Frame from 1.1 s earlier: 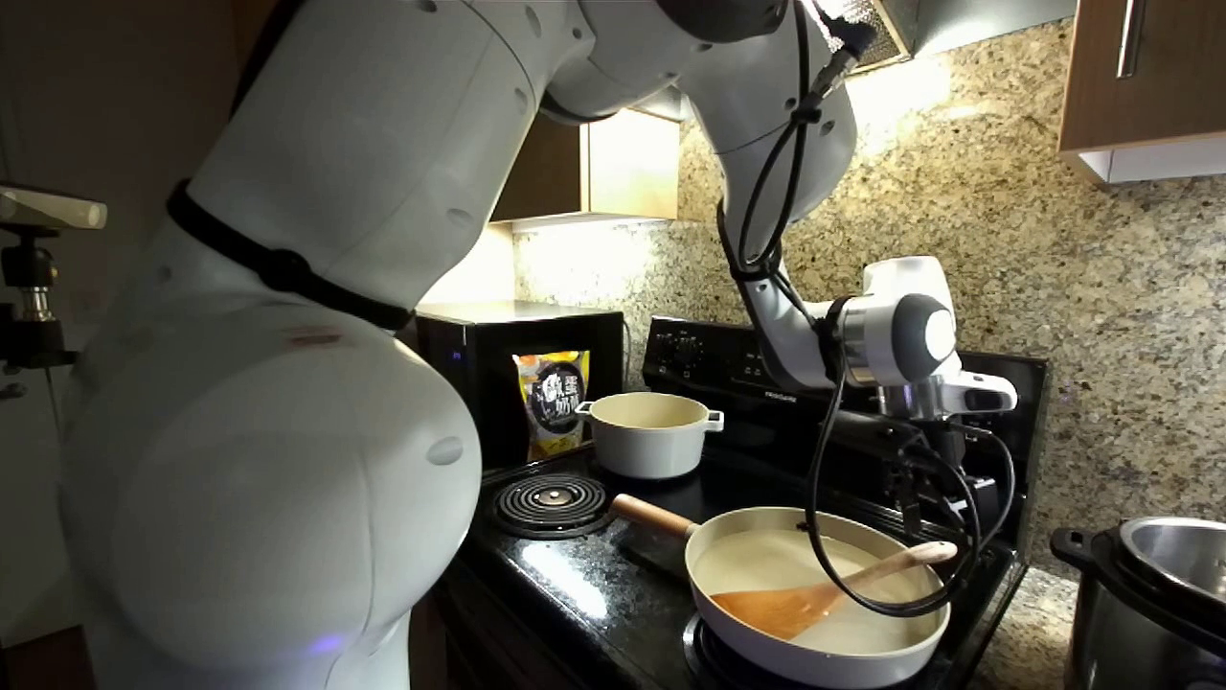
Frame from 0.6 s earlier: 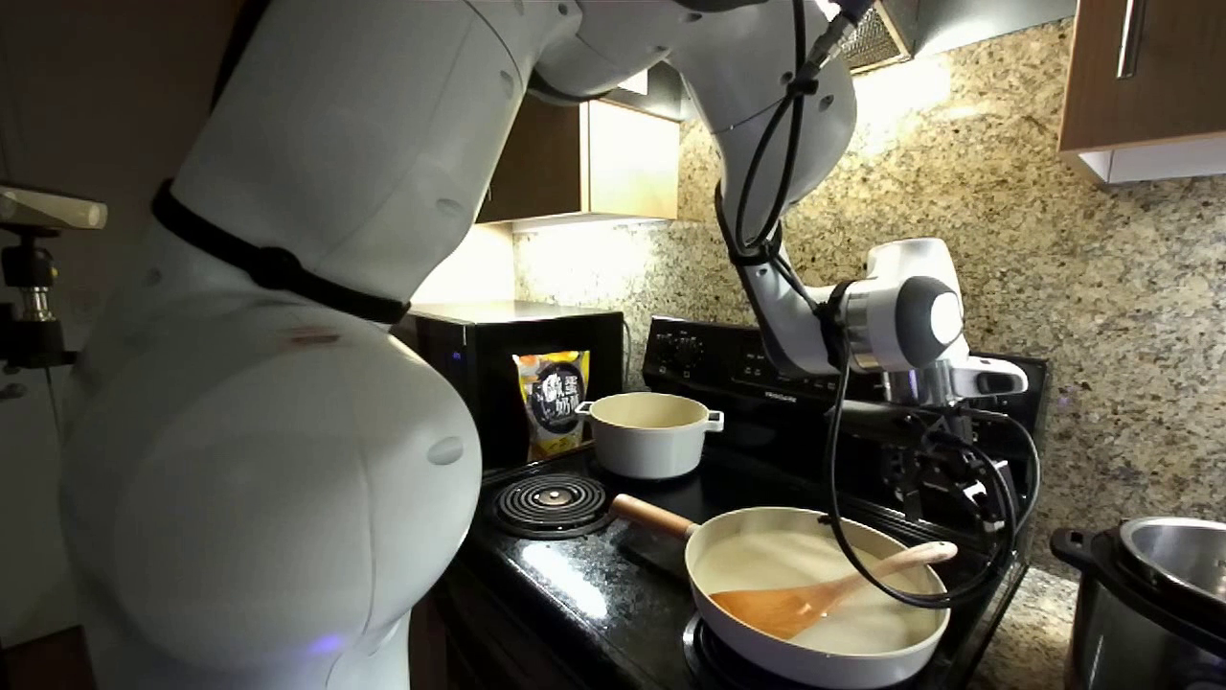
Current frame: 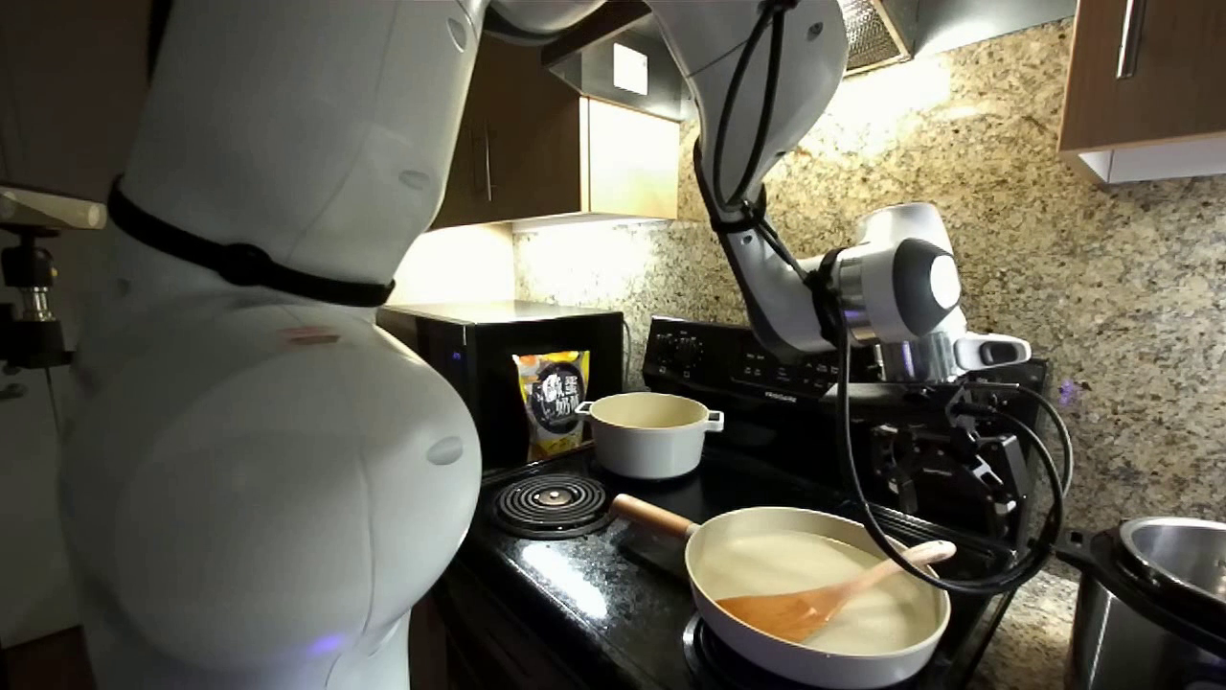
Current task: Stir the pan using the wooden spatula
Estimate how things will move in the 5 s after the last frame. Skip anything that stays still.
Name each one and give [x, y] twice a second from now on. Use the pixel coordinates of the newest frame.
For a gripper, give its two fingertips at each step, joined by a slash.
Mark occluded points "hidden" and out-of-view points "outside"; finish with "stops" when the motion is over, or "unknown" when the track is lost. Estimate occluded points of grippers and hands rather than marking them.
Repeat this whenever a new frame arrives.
gripper: [996, 533]/[915, 514] [992, 527]/[900, 516] [992, 491]/[895, 491] [987, 448]/[892, 455] [965, 441]/[871, 450] [962, 447]/[861, 463] [968, 438]/[858, 466] [966, 413]/[855, 447] [979, 392]/[863, 428] [981, 409]/[859, 436] [958, 411]/[837, 436]

